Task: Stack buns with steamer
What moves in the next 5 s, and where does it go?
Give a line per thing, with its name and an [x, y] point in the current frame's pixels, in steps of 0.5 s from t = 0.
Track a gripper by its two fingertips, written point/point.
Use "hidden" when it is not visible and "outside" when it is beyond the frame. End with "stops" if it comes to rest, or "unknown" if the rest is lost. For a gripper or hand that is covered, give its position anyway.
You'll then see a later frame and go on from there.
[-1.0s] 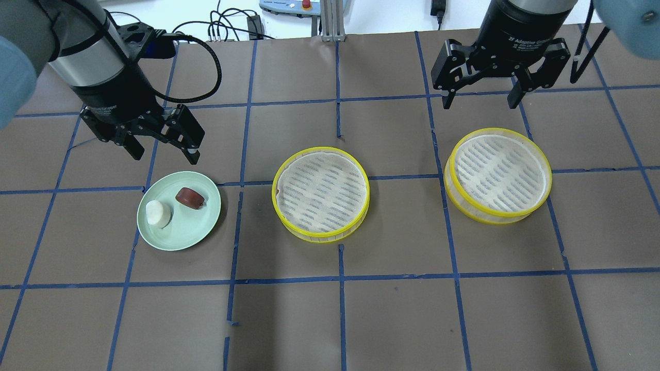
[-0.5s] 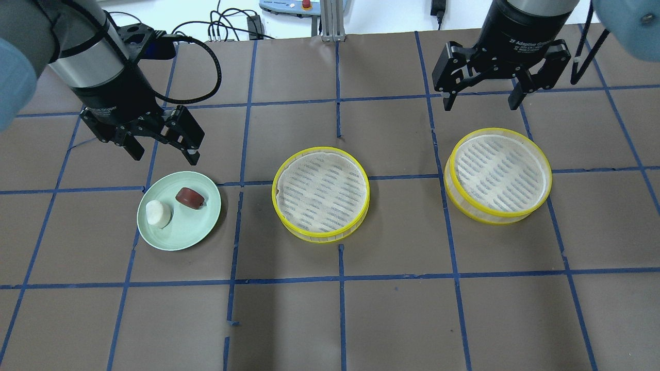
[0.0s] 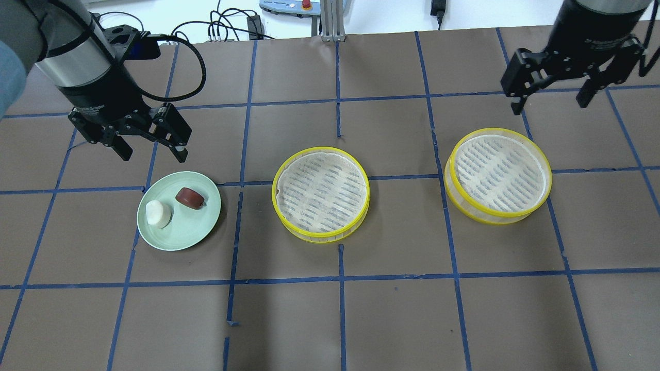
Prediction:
white bun: [158, 213] [158, 213] [158, 213] [158, 213] [158, 213] [155, 211] [164, 203] [221, 193] [278, 187] [312, 184] [316, 182]
yellow-rimmed steamer basket: [498, 175] [498, 175] [498, 175] [498, 175] [499, 177] [506, 177] [511, 161] [499, 156] [455, 153] [414, 155] [382, 161]
robot's left gripper: [134, 159]/[185, 160] [136, 160]/[179, 160] [135, 188]/[173, 187] [142, 202]/[172, 202] [141, 209]/[171, 210] [151, 213]/[164, 213] [148, 200]/[150, 200] [205, 188]/[206, 187] [290, 186]/[292, 186] [291, 186]/[314, 180] [232, 167]/[271, 164]
robot's right gripper: [515, 110]/[576, 104] [611, 132]/outside [583, 153]/[629, 147] [544, 168]/[580, 165] [538, 176]/[553, 174] [544, 175]/[548, 174] [559, 152]/[562, 152] [553, 149]/[557, 149] [501, 147]/[505, 146] [458, 152]/[462, 152] [433, 157]/[438, 157]

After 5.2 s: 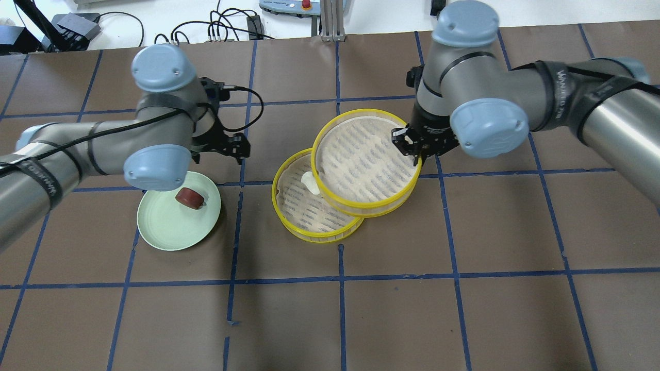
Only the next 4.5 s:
brown bun: [190, 198] [190, 198] [190, 198] [188, 199] [177, 188] [175, 176] [263, 161] [316, 155] [343, 154] [343, 154]
yellow-rimmed steamer basket: [366, 163] [328, 176] [321, 179] stops
robot's left gripper: [191, 164]/[229, 166] [155, 189]/[191, 192] [165, 195]/[200, 196] [177, 200]/[192, 200] [177, 186]/[180, 186] [178, 172]/[182, 172] [275, 154]/[279, 154] [302, 162]/[323, 156] [263, 145]/[303, 142] [162, 143]/[211, 148]
robot's right gripper: [408, 164]/[412, 165] [374, 178]/[378, 179] [368, 183]/[372, 183] [368, 186]/[372, 186] [364, 186]/[374, 186] [374, 154]/[413, 157] [439, 120]/[496, 126] [454, 108]/[515, 112] stops

